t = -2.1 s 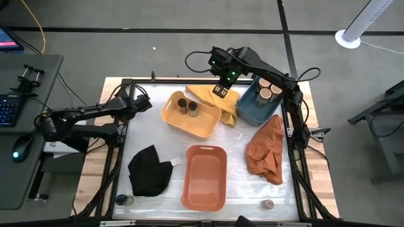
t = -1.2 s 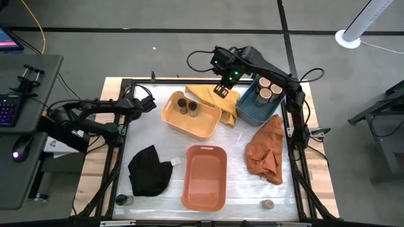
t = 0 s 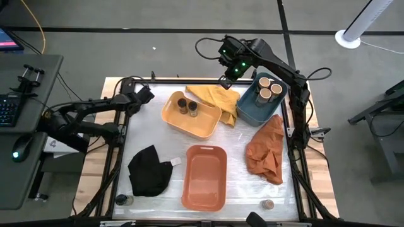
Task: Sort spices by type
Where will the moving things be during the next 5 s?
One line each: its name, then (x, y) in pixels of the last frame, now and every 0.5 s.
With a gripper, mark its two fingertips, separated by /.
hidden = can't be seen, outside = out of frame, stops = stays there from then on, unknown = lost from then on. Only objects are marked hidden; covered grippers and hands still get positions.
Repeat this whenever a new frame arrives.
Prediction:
small clear spice jar: hidden hidden hidden (165, 110) (166, 110) (166, 109) (167, 109) (168, 108) (173, 104) (177, 100) (181, 97)
robot's left gripper: (130, 96)/(130, 96) (137, 96)/(137, 96) (151, 101)/(151, 101) (158, 101)/(158, 101) (159, 102)/(160, 104) (162, 104)/(163, 113) (167, 103)/(167, 113) (165, 106)/(165, 110) (153, 99)/(153, 99) (153, 100)/(154, 101) (175, 75)/(180, 80)
robot's right gripper: (228, 79)/(228, 79) (227, 81)/(227, 81) (225, 83)/(225, 83) (225, 83)/(225, 83) (225, 84)/(225, 84) (225, 85)/(225, 85) (223, 90)/(223, 90) (226, 87)/(226, 87) (234, 78)/(234, 78) stops

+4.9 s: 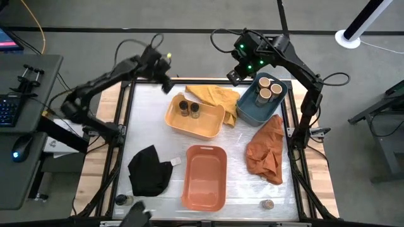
yellow plastic bin: (194, 117) (194, 117) (194, 117) (194, 117) (195, 117) (195, 117) (195, 117) (195, 117) (188, 116) (179, 114) (171, 112)
black-capped jar of brown spice: (184, 108) (184, 108) (184, 108) (184, 108) (184, 109) (184, 109) (184, 109) (184, 109) (177, 107) (169, 105) (162, 102)
black-capped jar of pale spice: (195, 110) (195, 110) (195, 110) (195, 110) (195, 111) (195, 111) (195, 111) (195, 111) (188, 109) (179, 107) (172, 105)
robot's left gripper: (170, 79)/(174, 84) (178, 77)/(183, 81) (178, 81)/(183, 85) (183, 86)/(187, 90) (172, 98)/(175, 104) (173, 105)/(173, 106) (177, 108)/(177, 108) (174, 110)/(174, 110) (166, 106)/(166, 106) (148, 101)/(148, 101) (141, 97)/(141, 97)
robot's right gripper: (235, 76)/(235, 76) (233, 78)/(233, 78) (220, 80)/(220, 80) (206, 81)/(206, 81) (204, 91)/(204, 91) (204, 104)/(204, 104) (218, 88)/(218, 88) (221, 87)/(221, 87) (222, 87)/(222, 87) (223, 87)/(223, 87) (221, 82)/(221, 82)

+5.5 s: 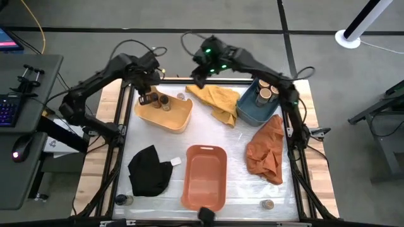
small clear spice jar: (181, 97) (181, 97) (181, 97) hidden hidden hidden hidden hidden (201, 112) (203, 113) hidden
robot's left gripper: (147, 92)/(147, 92) (150, 89)/(150, 89) (150, 82)/(150, 82) (155, 82)/(155, 82) stops
robot's right gripper: (191, 76)/(193, 73) (180, 87)/(182, 86) (177, 92)/(177, 92) (172, 82)/(172, 82) (170, 91)/(170, 91) (176, 92)/(176, 92) (182, 97)/(182, 97) (192, 101)/(192, 101) (198, 106)/(198, 106) (200, 102)/(200, 102) (199, 109)/(199, 108)

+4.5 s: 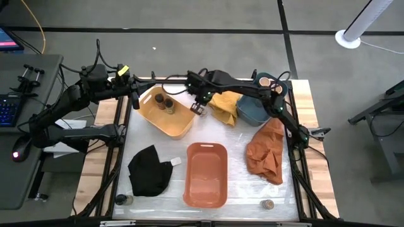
robot's left gripper: (155, 82)/(155, 82) (155, 82)/(155, 82) (155, 84)/(155, 84) (155, 84)/(155, 84) (155, 82)/(155, 82) (158, 83)/(158, 83) (162, 84)/(162, 84) (154, 93)/(154, 93) (156, 109)/(156, 109) (164, 125)/(164, 125) (162, 126)/(162, 126)
robot's right gripper: (199, 102)/(199, 102) (198, 109)/(198, 109) (202, 118)/(202, 108) (203, 119)/(203, 109) (207, 109)/(207, 103) (214, 130)/(214, 123) (211, 162)/(209, 154) (202, 166)/(199, 155) (202, 170)/(200, 157) (200, 172)/(194, 161) (200, 172)/(194, 161)

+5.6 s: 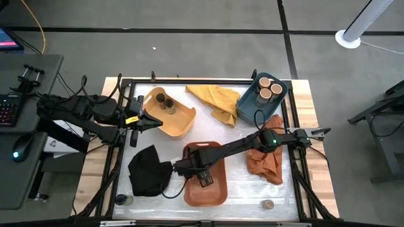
robot's left gripper: (163, 123)/(163, 123) (170, 134)/(170, 136) (189, 145)/(182, 160) (195, 145)/(189, 159) (193, 148)/(190, 155) (182, 143)/(179, 149) (191, 155)/(191, 162) stops
robot's right gripper: (200, 173)/(197, 165) (207, 158)/(206, 149) (198, 160)/(198, 150) (191, 159)/(192, 150) (190, 162)/(190, 151) (212, 159)/(214, 146) (216, 155)/(221, 143) stops

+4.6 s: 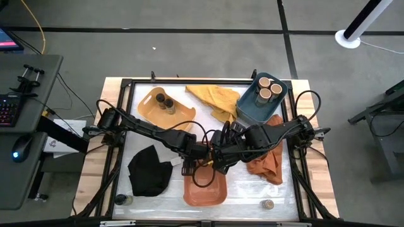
terracotta plastic bin: (205, 173) (205, 173) (205, 173) (205, 173) (205, 173) (205, 173) (205, 173) (205, 172) (205, 170) (204, 167) (203, 165)
robot's left gripper: (193, 154)/(193, 162) (194, 154)/(194, 162) (194, 154)/(194, 162) (194, 154)/(194, 162) (194, 154)/(194, 162) (198, 154)/(197, 163) (211, 162)/(206, 170) (211, 155)/(207, 163) (208, 150)/(205, 158) (207, 150)/(204, 160) (206, 148)/(202, 159)
robot's right gripper: (216, 153)/(221, 142) (216, 153)/(221, 141) (216, 153)/(221, 141) (215, 153)/(221, 141) (215, 153)/(221, 141) (215, 152)/(221, 141) (222, 145)/(229, 134) (223, 142)/(230, 131) stops

